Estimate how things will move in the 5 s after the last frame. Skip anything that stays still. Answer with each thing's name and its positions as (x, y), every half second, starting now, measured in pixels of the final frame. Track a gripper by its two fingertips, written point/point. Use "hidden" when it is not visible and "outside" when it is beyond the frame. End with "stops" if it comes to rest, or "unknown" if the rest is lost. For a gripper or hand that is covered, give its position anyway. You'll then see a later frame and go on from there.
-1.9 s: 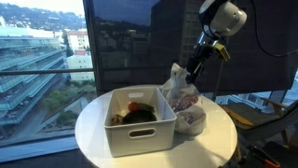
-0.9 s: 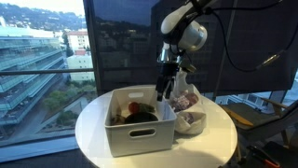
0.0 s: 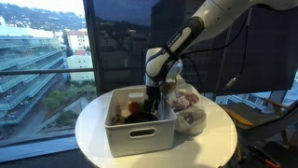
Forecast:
black bowl: (141, 122) (141, 122) (139, 121) (137, 120) (135, 114) (133, 107) (139, 97) (149, 85) (159, 73) (170, 78) (177, 89)
gripper: (156, 110)/(149, 117) (154, 117)/(150, 121) (149, 117)/(148, 117) (150, 116)/(149, 116) (147, 110)/(146, 110) (146, 103)/(145, 103) (146, 93)/(145, 93) (155, 81)/(154, 81) (173, 73)/(172, 72) (185, 80)/(184, 80) (190, 91)/(188, 90)

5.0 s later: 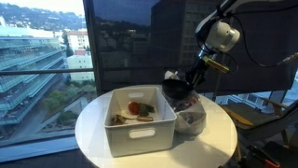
black bowl: (177, 89) (186, 95) (186, 99) stops
gripper: (190, 91)/(188, 90) (197, 96)/(196, 95) (198, 100)/(197, 100) (201, 99)/(194, 100) (197, 87)/(186, 90) (182, 95)/(171, 100) (160, 102)/(150, 110) (154, 107)/(147, 116) (154, 112)/(147, 120) (153, 118)/(149, 124) (148, 119)/(146, 122)

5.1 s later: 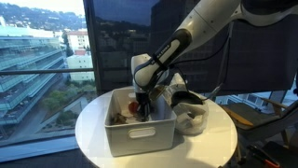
small wooden piece with strap: (141, 118) (141, 103) (156, 78) (182, 78) (191, 98) (187, 105) hidden hidden hidden hidden hidden
gripper: (146, 118)/(144, 121) (150, 102)/(148, 104) (166, 75)/(163, 76) (191, 77)/(188, 79) (198, 100)/(195, 101) (188, 107)/(186, 108) (188, 107)/(183, 109) (183, 89)/(174, 94) (166, 94)/(156, 101) (146, 105)/(135, 112) (143, 106)/(132, 112)

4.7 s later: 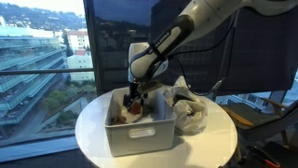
red plush radish with green leaves: (141, 109) (141, 109) (140, 108) (140, 107) (139, 106) (140, 98) (150, 78) (171, 72) (189, 86) (196, 102) (191, 103)
gripper: (142, 106)/(130, 112) (143, 106)/(132, 112) (140, 107)/(130, 113) (137, 109)/(131, 113) (136, 108)/(134, 109) (137, 97)/(134, 98) (148, 73)/(145, 74) (172, 64)/(169, 64) (189, 82)/(186, 82) (195, 99)/(192, 99) (186, 102)/(184, 102)

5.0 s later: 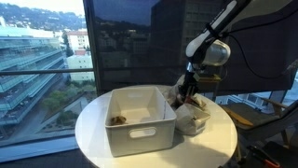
brown plush animal: (118, 122) (118, 122) (118, 122) (118, 122) (118, 122) (118, 122) (118, 122) (118, 123) (118, 125) (120, 122) (127, 102)
gripper: (186, 102)/(184, 102) (186, 102)/(184, 102) (188, 104)/(181, 106) (182, 89)/(171, 92) (163, 101)/(152, 106) (145, 117)/(133, 122) (131, 121)/(117, 125) (132, 129)/(118, 134) (129, 140)/(120, 144) (125, 136)/(123, 138) (130, 117)/(128, 118)

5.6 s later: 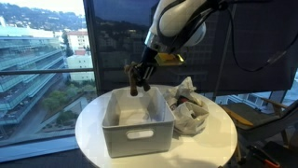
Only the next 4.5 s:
brown plush animal: (136, 78) (160, 60) (187, 64) (204, 78) (205, 91) (194, 92) (190, 98) (190, 104) (189, 103) (189, 101)
gripper: (141, 83)/(139, 84) (165, 65)/(162, 64) (190, 69)/(187, 69) (208, 82)/(205, 81) (209, 95)/(206, 95) (194, 95)/(192, 94) (194, 100)/(192, 100) (193, 111)/(191, 111) (193, 107)/(186, 106) (201, 95)/(189, 95)

